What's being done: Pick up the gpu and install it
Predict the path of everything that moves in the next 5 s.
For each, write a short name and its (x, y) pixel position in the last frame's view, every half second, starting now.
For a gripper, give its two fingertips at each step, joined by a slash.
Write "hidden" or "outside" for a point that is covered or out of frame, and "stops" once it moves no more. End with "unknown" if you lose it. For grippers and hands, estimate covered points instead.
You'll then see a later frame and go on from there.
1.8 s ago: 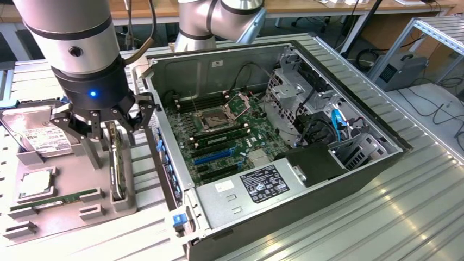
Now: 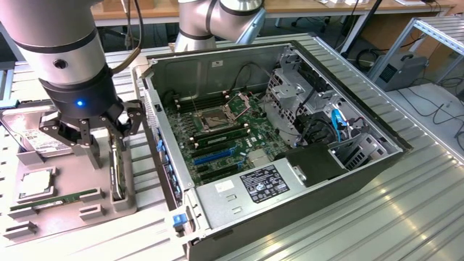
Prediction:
gripper: (122, 148)/(99, 153) (123, 150)/(100, 154) (124, 152)/(101, 156) (124, 153)/(101, 158) (124, 155)/(102, 160) stops

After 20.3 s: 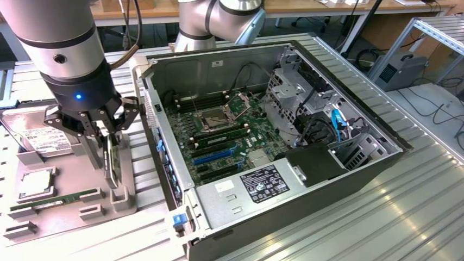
gripper: (115, 142)/(105, 144) (115, 141)/(104, 143) (114, 141)/(104, 142) (114, 140)/(103, 141) (114, 139)/(103, 141) (113, 138)/(103, 140) (113, 137)/(102, 139) (113, 136)/(102, 138) (112, 135)/(101, 136) (111, 133)/(101, 134) (111, 131)/(100, 133)

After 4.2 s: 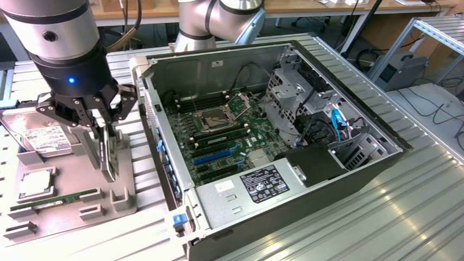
gripper: (112, 134)/(101, 136) (111, 132)/(100, 134) (111, 130)/(100, 132) (110, 129)/(99, 131) (110, 128)/(99, 130) (110, 127)/(98, 129) (109, 126)/(98, 128) (109, 126)/(98, 127) stops

